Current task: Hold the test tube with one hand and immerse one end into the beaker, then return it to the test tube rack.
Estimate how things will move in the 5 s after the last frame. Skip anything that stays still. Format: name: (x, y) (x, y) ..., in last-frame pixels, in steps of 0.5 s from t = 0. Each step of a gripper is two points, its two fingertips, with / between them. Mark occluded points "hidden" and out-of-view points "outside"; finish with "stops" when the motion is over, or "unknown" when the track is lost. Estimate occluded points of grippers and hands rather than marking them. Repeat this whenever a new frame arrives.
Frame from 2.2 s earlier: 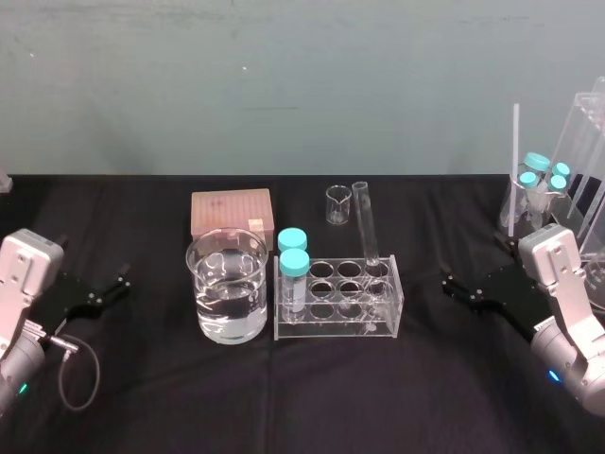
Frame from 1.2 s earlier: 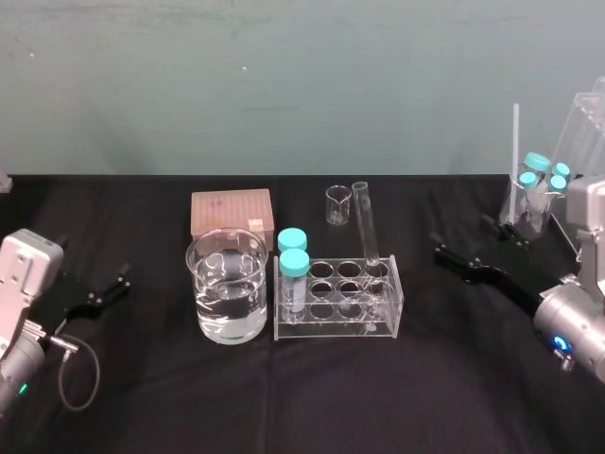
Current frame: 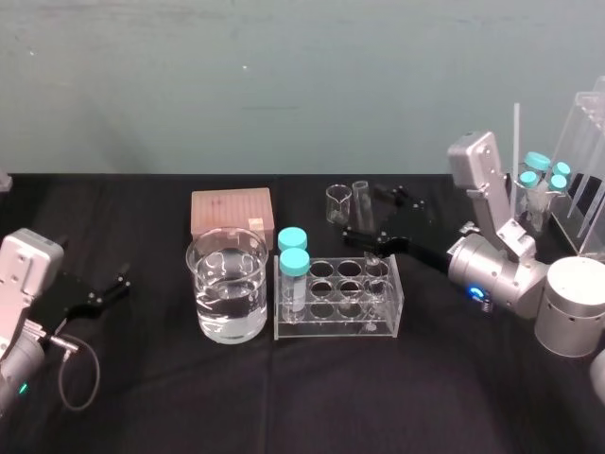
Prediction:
glass test tube: (368, 240) (368, 240) (368, 240) (368, 240) (368, 240) (371, 239) (373, 237) (376, 231) (379, 224) (395, 185) (413, 138)
robot's right gripper: (333, 219)/(371, 190) (327, 222)/(365, 193) (329, 224)/(366, 195) (329, 221)/(367, 192) (334, 216)/(362, 195) (344, 210)/(355, 202) (346, 209)/(355, 202) (351, 200)/(361, 194) (357, 186)/(367, 180) (372, 144)/(383, 138) (398, 90)/(409, 83)

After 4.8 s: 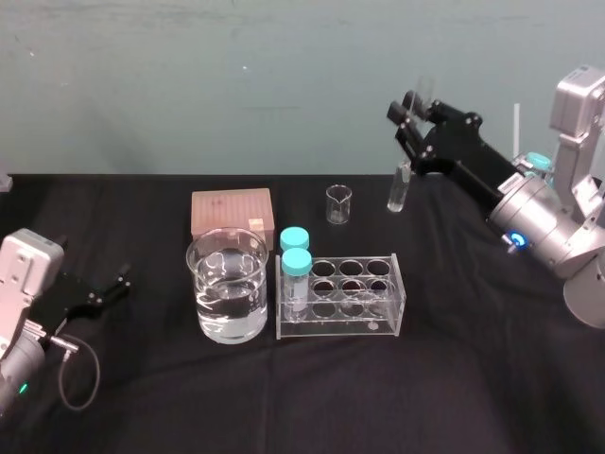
glass test tube: (410, 144) (418, 131) (414, 138) (406, 143) (382, 139) (357, 136) (297, 135) (245, 172) (235, 208) (236, 223) (232, 233)
robot's right gripper: (391, 103)/(402, 96) (398, 89)/(410, 82) (394, 98)/(406, 91) (391, 103)/(402, 97) (390, 104)/(401, 98) (375, 102)/(386, 95) (269, 95)/(278, 85) (215, 134)/(223, 124) (205, 168)/(214, 158) (207, 186)/(215, 176) (201, 197)/(209, 187)

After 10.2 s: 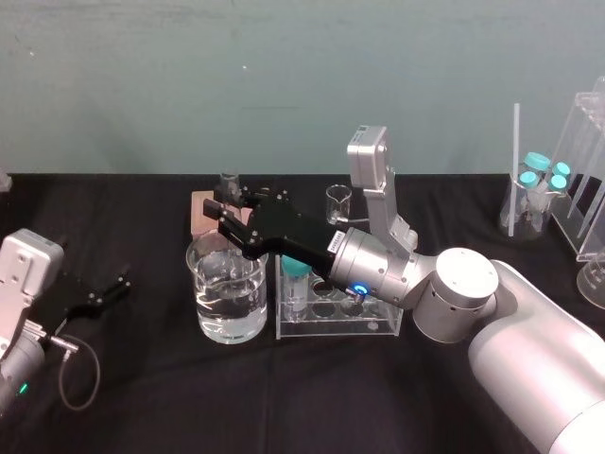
glass test tube: (233, 238) (233, 229) (247, 166) (328, 171) (392, 178) (393, 191) (394, 203) (392, 211) (389, 215) (386, 219) (384, 223)
robot's right gripper: (203, 202)/(211, 193) (202, 192)/(210, 182) (217, 117)/(227, 106) (322, 73)/(333, 64) (379, 149)/(391, 142) (385, 162)/(396, 156) (378, 167)/(389, 161) (370, 170)/(380, 164) (366, 172)/(376, 166) (366, 179)/(376, 174) (365, 185)/(375, 179)

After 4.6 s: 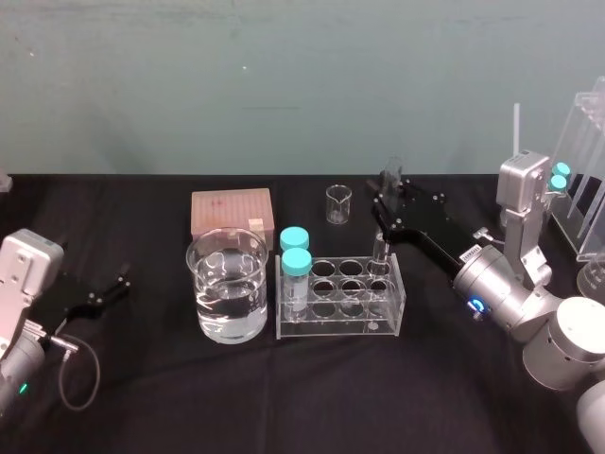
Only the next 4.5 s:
glass test tube: (386, 219) (384, 224) (382, 229) (382, 233) (381, 235) (380, 238) stops
robot's right gripper: (366, 181)/(377, 176) (364, 186)/(375, 180) (364, 192)/(374, 187) (362, 195)/(373, 190) (361, 198)/(371, 193) (360, 203)/(370, 197) (358, 202)/(372, 195) (347, 207)/(381, 189) (394, 124)/(445, 103) (438, 198)/(489, 186)

